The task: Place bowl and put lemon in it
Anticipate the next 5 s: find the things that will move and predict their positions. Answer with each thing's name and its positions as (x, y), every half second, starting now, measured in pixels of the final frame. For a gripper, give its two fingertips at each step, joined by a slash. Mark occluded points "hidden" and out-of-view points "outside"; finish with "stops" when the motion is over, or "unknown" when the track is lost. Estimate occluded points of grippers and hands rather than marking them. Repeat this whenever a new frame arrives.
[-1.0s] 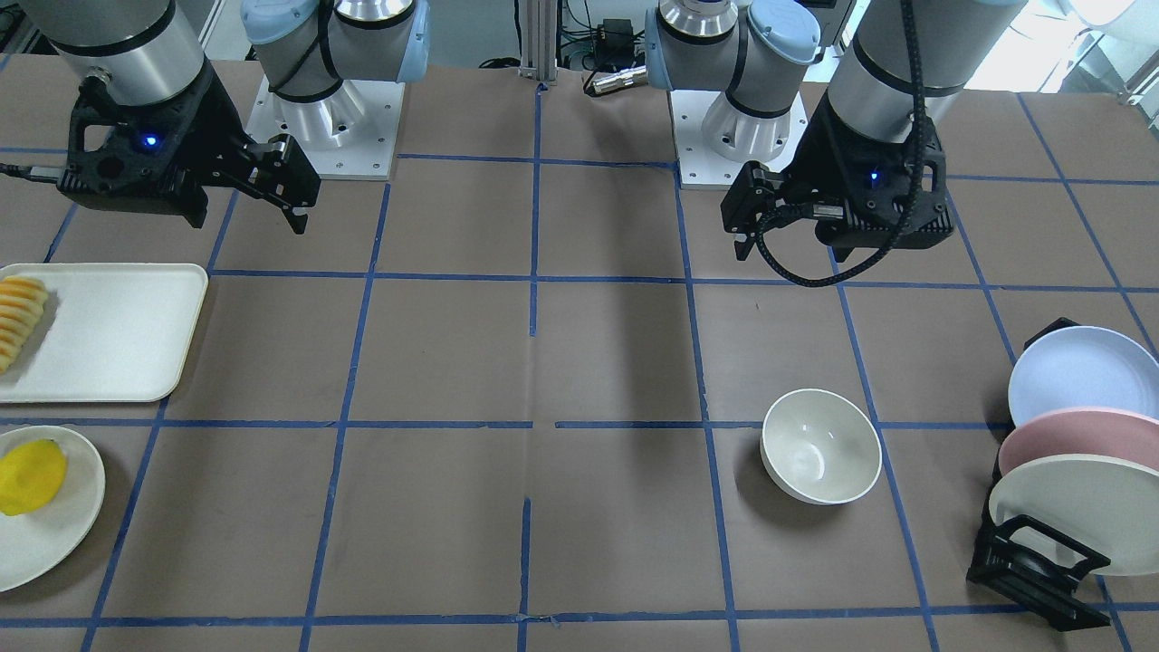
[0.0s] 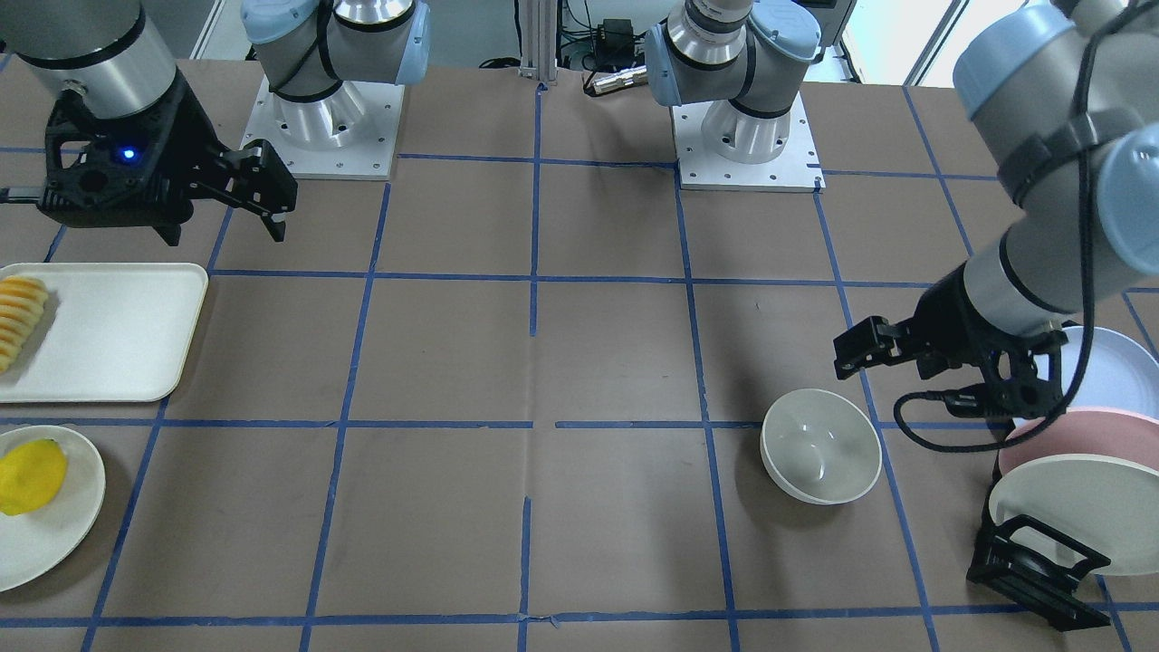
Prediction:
white bowl: (820, 446) (820, 446) (820, 446) (820, 444) (800, 437) (681, 417) (609, 411) (536, 405) stops
yellow lemon: (29, 476) (29, 476) (29, 476) (29, 476) (29, 476) (28, 475) (23, 473) (19, 470) (25, 431) (132, 394) (283, 361)
robot's left gripper: (917, 368)/(841, 370) (925, 435)/(860, 432) (894, 446)/(846, 445) (865, 448)/(864, 448) (854, 438)/(854, 438) (704, 422)/(704, 422) (586, 414)/(586, 414) (583, 410)/(583, 410) (590, 414)/(586, 414) (722, 405)/(658, 407) (818, 331)/(738, 332)
robot's right gripper: (277, 238)/(181, 241) (169, 320)/(77, 316) (67, 425)/outside (47, 464)/outside (40, 475)/outside (44, 483)/outside (54, 485)/outside (40, 482)/outside (31, 445)/outside (133, 381)/(76, 375) (310, 354)/(255, 345)

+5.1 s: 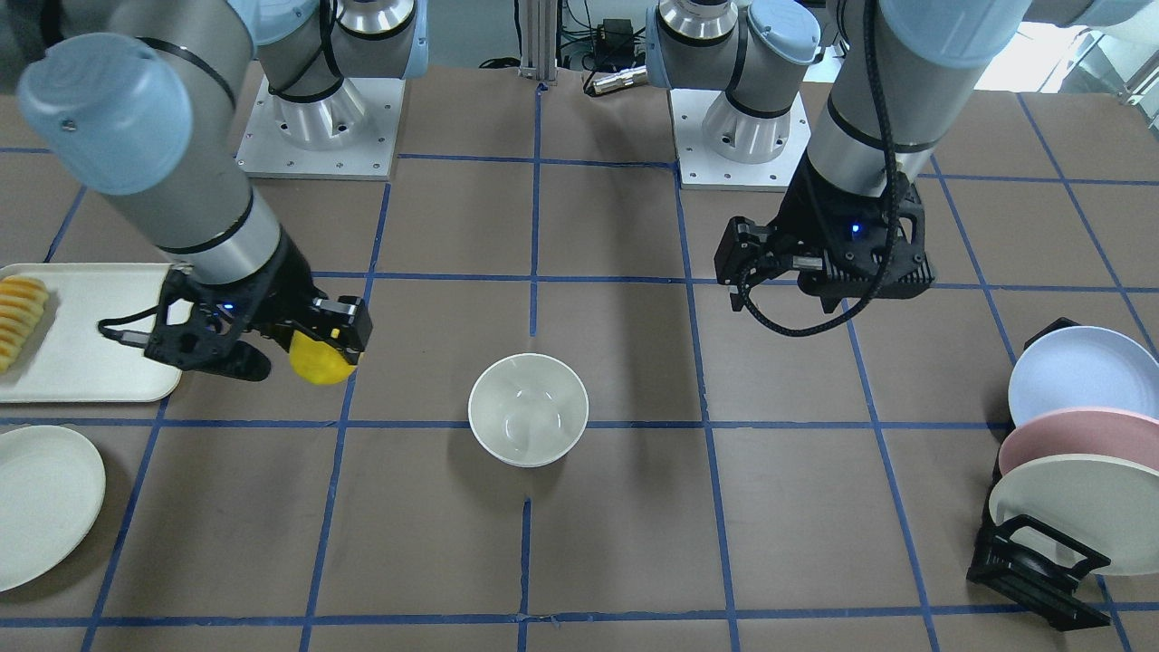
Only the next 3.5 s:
yellow lemon: (321, 353) (403, 368) (485, 382) (527, 397) (531, 412) (534, 422) stops
robot's left gripper: (819, 315)/(739, 315) (821, 282)/(740, 281) (819, 284)/(737, 282) (829, 281)/(742, 279) (829, 279)/(742, 278) stops
robot's right gripper: (351, 354)/(297, 345) (482, 370)/(432, 362) (538, 378)/(491, 372) (552, 398)/(506, 393) (558, 410)/(504, 403) (527, 381)/(455, 370) (390, 306)/(307, 290) (324, 244)/(237, 227)

